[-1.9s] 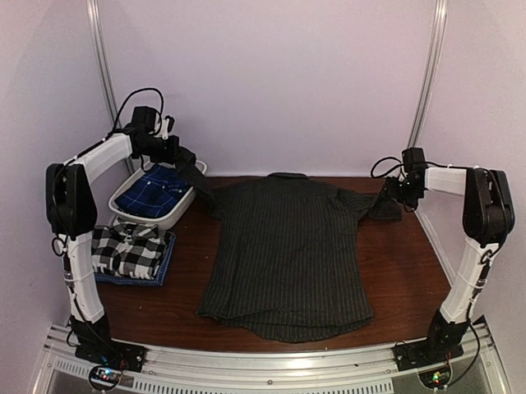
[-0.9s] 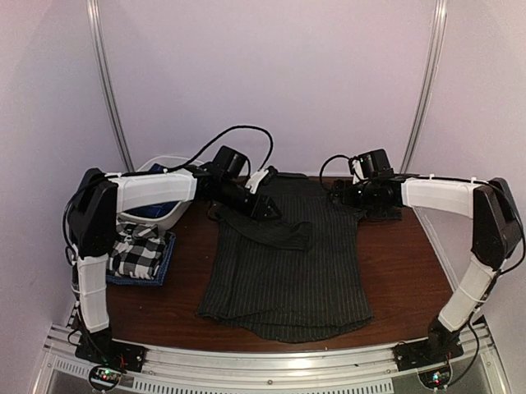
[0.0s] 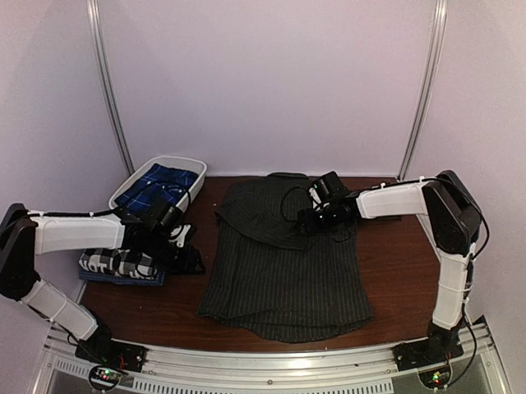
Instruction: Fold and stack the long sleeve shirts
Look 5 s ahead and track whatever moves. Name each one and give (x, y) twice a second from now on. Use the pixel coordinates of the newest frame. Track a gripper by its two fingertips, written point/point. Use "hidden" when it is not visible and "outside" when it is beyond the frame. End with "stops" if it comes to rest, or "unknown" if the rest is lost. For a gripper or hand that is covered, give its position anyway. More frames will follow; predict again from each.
dark pinstriped long sleeve shirt: (289, 258) (289, 258) (289, 258) (289, 258) (290, 257) (300, 252) (306, 252) (306, 253) (307, 255) stops
robot's left gripper: (192, 273)/(205, 272) (192, 300)/(205, 299) (202, 305)/(210, 305) (200, 299)/(200, 299) (201, 283)/(201, 283) (236, 287)/(236, 287) (260, 298)/(260, 298) (260, 302)/(268, 306) (262, 287)/(273, 290) (235, 273)/(245, 272) (236, 270)/(246, 268)
robot's right gripper: (297, 227)/(317, 226) (296, 230)/(315, 229) (294, 233)/(309, 232) (299, 229)/(301, 229) (295, 188)/(296, 188) (332, 150)/(332, 150) (362, 150)/(363, 150) (362, 155)/(362, 155) (341, 173)/(343, 173) (298, 210)/(300, 209) (269, 247)/(276, 243)

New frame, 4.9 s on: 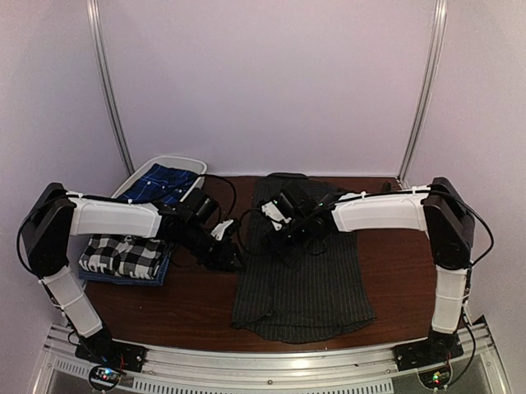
dark pinstriped long sleeve shirt: (307, 259) (307, 259) (307, 259) (307, 259) (307, 259) (307, 259) (307, 259) (307, 259) (307, 259) (302, 263) (293, 272)
robot's left gripper: (236, 270)/(246, 269) (233, 270)/(243, 269) (246, 249)/(258, 247) (255, 245)/(264, 243) (259, 250)/(261, 250) (256, 282)/(258, 283) (241, 273)/(249, 277) (236, 273)/(247, 274) (242, 275)/(250, 274) (235, 284)/(235, 284) (218, 289)/(224, 289)
robot's right gripper: (270, 246)/(276, 242) (271, 253)/(287, 245) (281, 242)/(297, 241) (278, 247)/(289, 248) (281, 253)/(291, 254) (291, 233)/(305, 234) (300, 235)/(318, 237) (301, 249)/(316, 248) (305, 245)/(320, 245) (304, 229)/(318, 231) (329, 215)/(343, 219)

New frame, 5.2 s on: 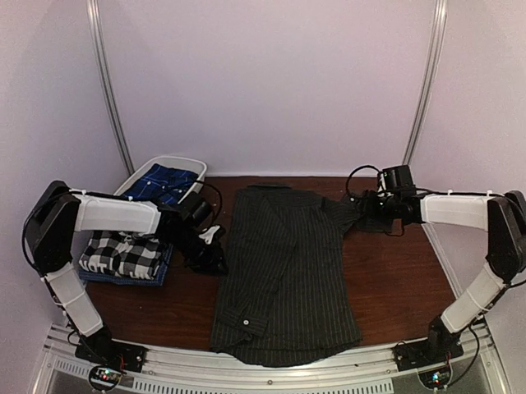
robot's left gripper: (219, 274)/(228, 273) (232, 240)/(240, 239) (236, 237)/(245, 236) (237, 236)/(246, 235) (235, 234)/(244, 233) (234, 233)/(243, 232) (234, 233)/(242, 232) (233, 237)/(241, 235) (238, 237)/(246, 235) (240, 235)/(249, 231) (231, 248)/(241, 244)
robot's right gripper: (356, 204)/(371, 211) (393, 202)/(405, 212) (383, 215)/(393, 224) (390, 212)/(390, 212) (338, 196)/(338, 196) (307, 222)/(325, 220) (329, 203)/(346, 208) (327, 200)/(337, 205) (329, 190)/(329, 190) (305, 171)/(305, 171) (273, 243)/(273, 243)

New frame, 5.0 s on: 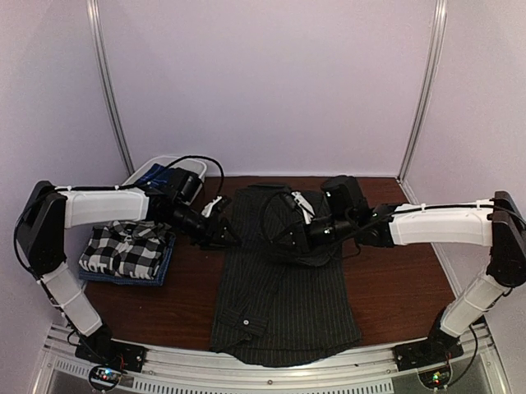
robot's left gripper: (231, 248)/(241, 244) (250, 207)/(258, 216) (273, 222)/(274, 234) (276, 231)/(276, 240) (278, 234)/(278, 240) (277, 238)/(276, 244) (277, 238)/(277, 241) (274, 236)/(274, 236) (241, 177)/(241, 177) (215, 195)/(215, 195) (223, 171)/(223, 171)
robot's right gripper: (273, 243)/(273, 243) (275, 246)/(275, 246) (277, 240)/(277, 240) (279, 239)/(279, 239) (280, 240)/(280, 240) (283, 236)/(283, 236) (282, 235)/(282, 235) (290, 221)/(303, 214) (341, 202)/(359, 206) (342, 228)/(359, 233) (340, 269)/(358, 272)

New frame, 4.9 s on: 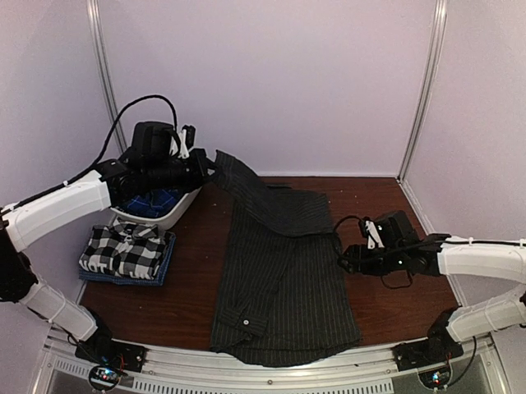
dark pinstriped long sleeve shirt: (282, 270) (283, 271) (282, 269) (274, 261) (263, 259) (260, 261) (260, 265) (261, 267) (260, 270) (262, 274) (265, 278)
robot's left gripper: (221, 170)/(221, 170) (232, 171)/(232, 171) (234, 169)/(234, 169) (215, 131)/(215, 131) (181, 134)/(181, 134) (183, 137)/(183, 137) (193, 150)/(193, 150) (189, 163)/(189, 163) (184, 187)/(184, 187) (238, 212)/(238, 212) (273, 281)/(273, 281)
robot's right gripper: (338, 262)/(356, 264) (349, 320)/(364, 321) (352, 333)/(358, 334) (322, 320)/(322, 320) (283, 333)/(283, 333) (279, 337)/(280, 336) (287, 298)/(302, 300) (293, 207)/(297, 209) (286, 202)/(289, 203) (286, 203)/(292, 205) (311, 184)/(319, 187)

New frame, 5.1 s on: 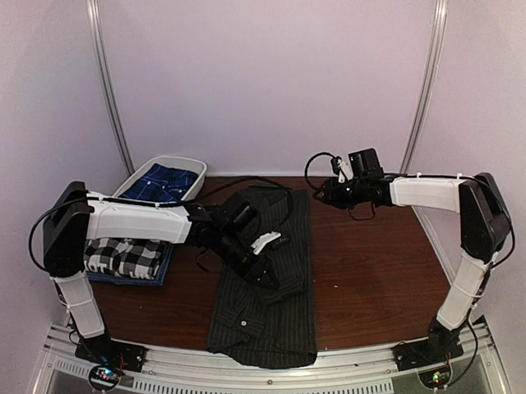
dark pinstriped long sleeve shirt: (265, 279) (265, 279) (265, 280) (265, 280) (266, 278) (270, 272) (284, 253) stops
robot's left gripper: (277, 288)/(277, 288) (280, 296)/(280, 296) (282, 296)/(287, 300) (258, 226)/(265, 225) (268, 215)/(273, 214) (272, 215)/(277, 214) (269, 199)/(276, 196) (255, 192)/(261, 187) (243, 236)/(250, 233) (225, 275)/(235, 272) (228, 288)/(238, 285)
robot's right gripper: (314, 195)/(322, 198) (315, 206)/(323, 208) (312, 219)/(320, 221) (289, 225)/(297, 226) (274, 229)/(281, 231) (278, 220)/(284, 222) (287, 206)/(294, 208) (302, 221)/(310, 224) (319, 249)/(327, 251) (326, 279)/(336, 281) (320, 294)/(332, 297)

